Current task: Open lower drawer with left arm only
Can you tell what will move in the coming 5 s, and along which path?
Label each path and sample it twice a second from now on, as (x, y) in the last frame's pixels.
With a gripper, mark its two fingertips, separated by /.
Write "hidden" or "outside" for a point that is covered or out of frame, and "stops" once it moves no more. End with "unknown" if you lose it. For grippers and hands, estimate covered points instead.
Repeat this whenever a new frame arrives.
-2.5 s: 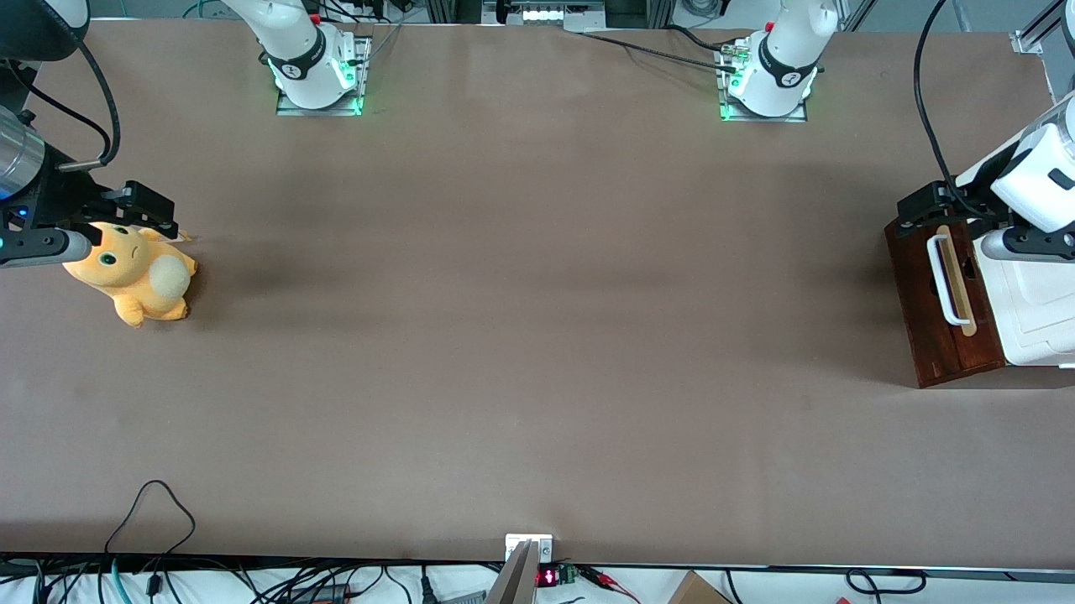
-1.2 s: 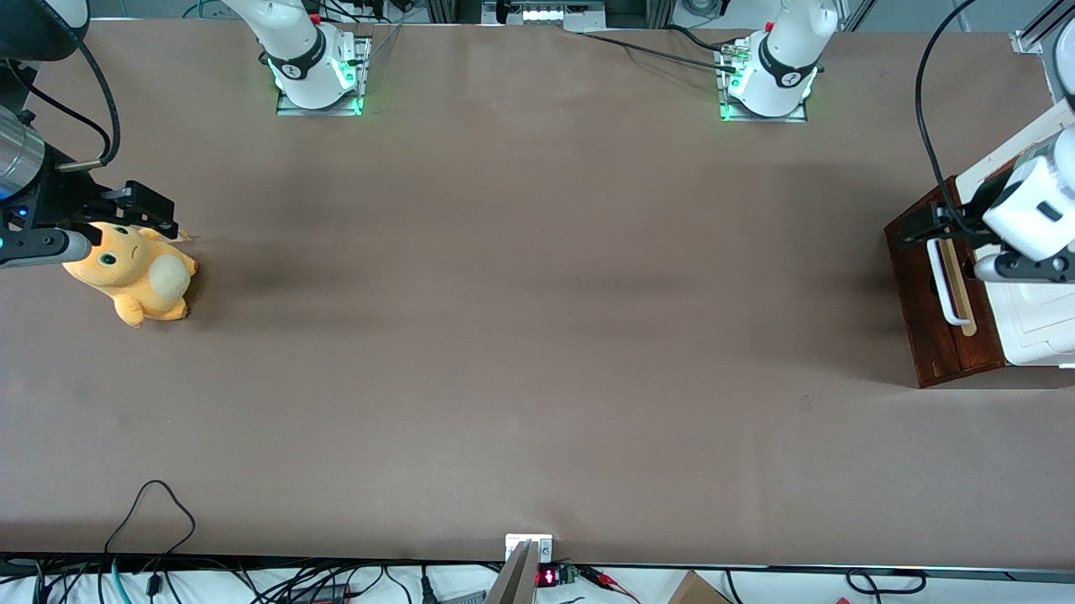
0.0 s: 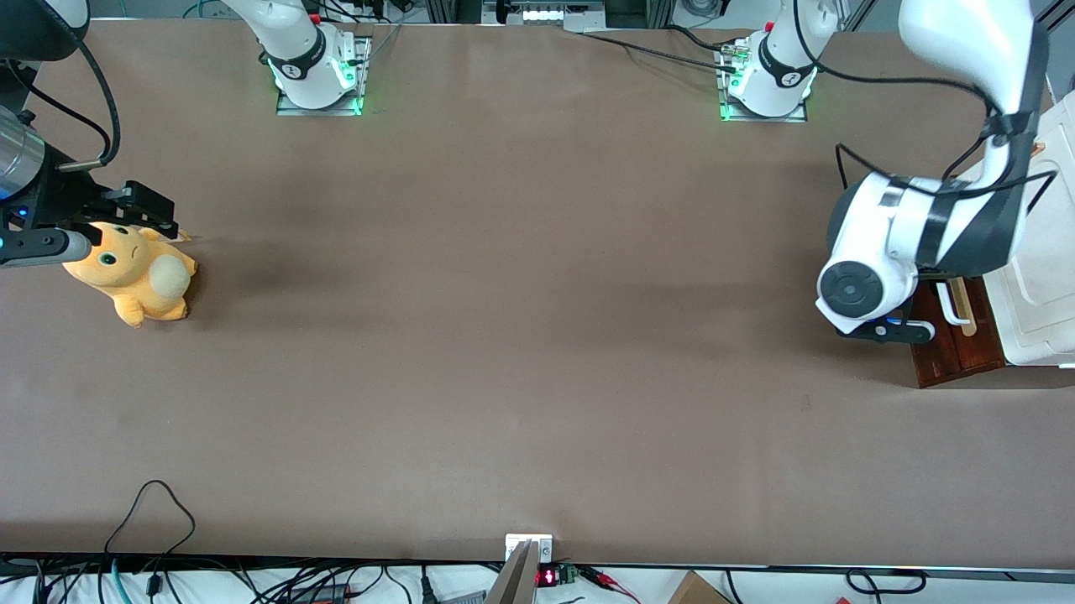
gripper: (872, 269)/(933, 269) (889, 271)/(947, 269) (893, 270)/(948, 265) (893, 268)/(946, 261) (906, 270)/(956, 263) (921, 280)/(966, 272) (916, 280)/(958, 273) (920, 282)/(960, 277) (925, 279)/(962, 275) (933, 278)/(962, 273) (939, 275)/(967, 271)

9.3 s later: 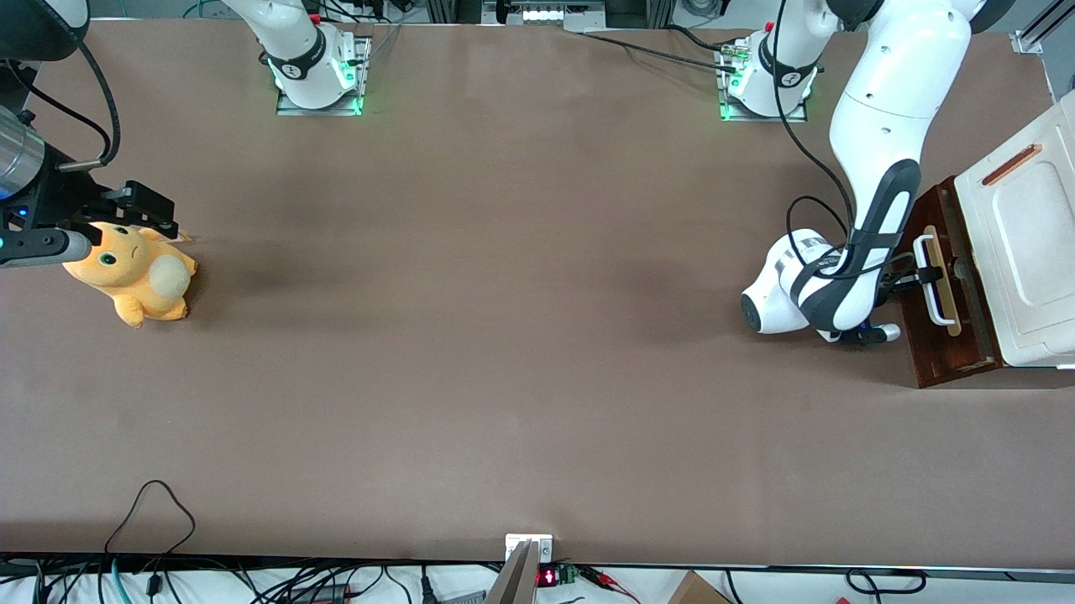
dark wooden drawer with white handle: (979, 279) (976, 279) (973, 279) (969, 279) (964, 279) (961, 279) (959, 279) (954, 279) (949, 279) stops
gripper: (932, 273)/(941, 271) (929, 273)/(938, 271) (924, 273)/(933, 271) (921, 272)/(930, 271) (916, 272)/(925, 271) (913, 272)/(922, 271) (910, 272)/(918, 270) (902, 272)/(911, 270) (897, 271)/(905, 269) (892, 271)/(900, 269) (885, 270)/(893, 268)

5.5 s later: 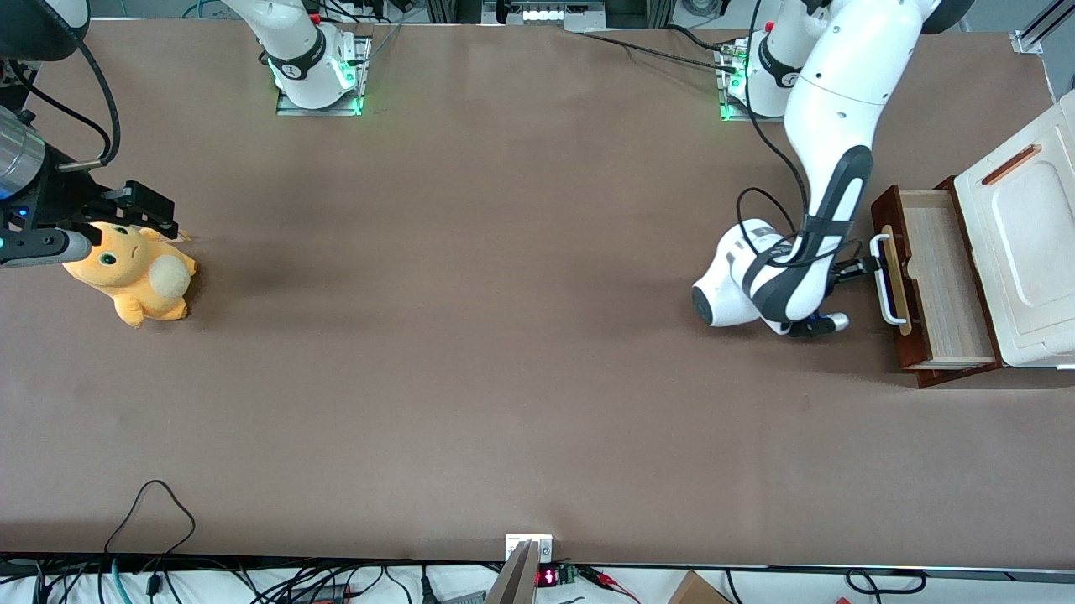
gripper: (872, 265)/(885, 262) (840, 265)/(875, 256) (833, 266)/(871, 258) (843, 267)/(895, 267) (867, 260)/(932, 253) (882, 260)/(949, 248) (911, 254)/(976, 241) (891, 251)/(956, 245) (893, 250)/(958, 252) (882, 234)/(947, 237) (890, 225)/(957, 228)

